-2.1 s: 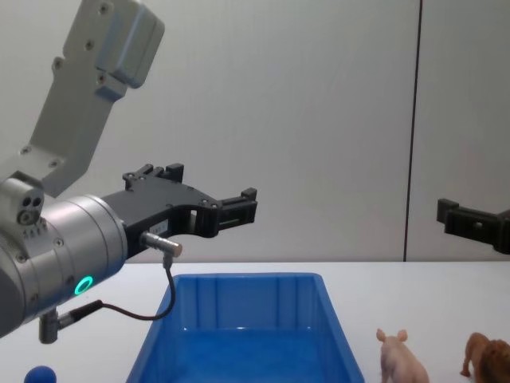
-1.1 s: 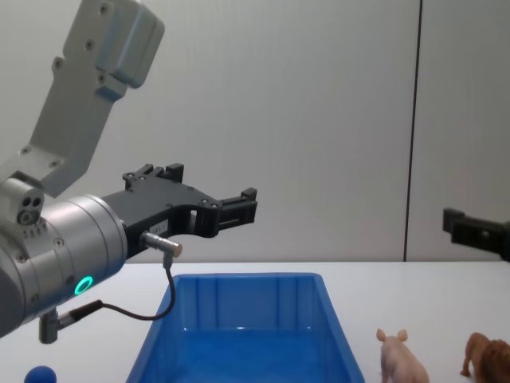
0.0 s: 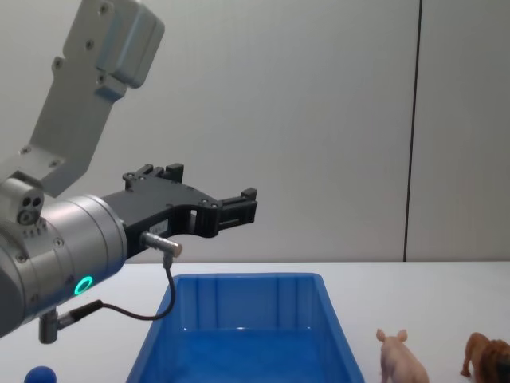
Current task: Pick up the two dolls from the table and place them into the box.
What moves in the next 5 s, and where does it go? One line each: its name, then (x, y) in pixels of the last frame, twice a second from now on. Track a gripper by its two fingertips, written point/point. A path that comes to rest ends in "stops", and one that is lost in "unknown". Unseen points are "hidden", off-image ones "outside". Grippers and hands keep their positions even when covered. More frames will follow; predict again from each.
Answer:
brown toy lion: (492, 361) (492, 361) (490, 352) (461, 323) (398, 278) (335, 232) (289, 331) (274, 369) (271, 377) stops
right gripper: (502, 373)/(508, 353) (490, 381)/(508, 365) (480, 368)/(508, 359) (451, 335)/(479, 327) (389, 289)/(416, 281) (326, 243)/(352, 236) (300, 250)/(341, 234) (308, 261)/(360, 241) (357, 287)/(415, 263) (393, 338)/(454, 315) (395, 369)/(453, 349)

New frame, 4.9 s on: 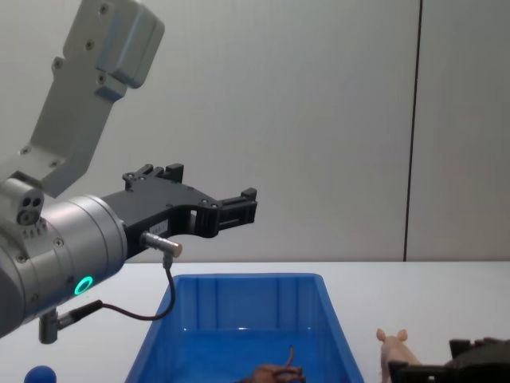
brown toy lion: (271, 377) (271, 377) (271, 377) (271, 377) (271, 377) (262, 377) (257, 377) stops
pink toy pig: (402, 364) (402, 348) (403, 332) (389, 290) (333, 246) (294, 310) (282, 364) stops
left gripper: (176, 174)/(250, 199) (176, 174)/(250, 199) (176, 174)/(250, 199) (176, 174)/(250, 199) (176, 174)/(250, 199) (176, 174)/(250, 199) (176, 174)/(250, 199) (176, 174)/(250, 199) (148, 174)/(222, 201) (67, 201)/(145, 232) (10, 257)/(85, 290)
right gripper: (394, 372)/(456, 350) (396, 360)/(443, 343) (398, 348)/(429, 336) (384, 307)/(410, 298) (328, 263)/(351, 255) (277, 261)/(319, 249) (282, 273)/(339, 256) (331, 276)/(388, 257) (365, 278)/(422, 259) (376, 279)/(433, 260) (379, 279)/(436, 260)

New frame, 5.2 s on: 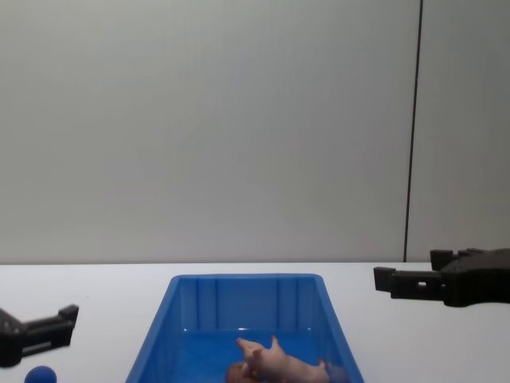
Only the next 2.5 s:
blue round-topped toy: (40, 381) (40, 381) (41, 381) (43, 381) (57, 345) (79, 285)
left gripper: (0, 282)/(71, 315) (0, 332)/(72, 359) (11, 353)/(66, 369) (21, 374)/(60, 379) (40, 346)/(73, 351) (64, 285)/(99, 298)

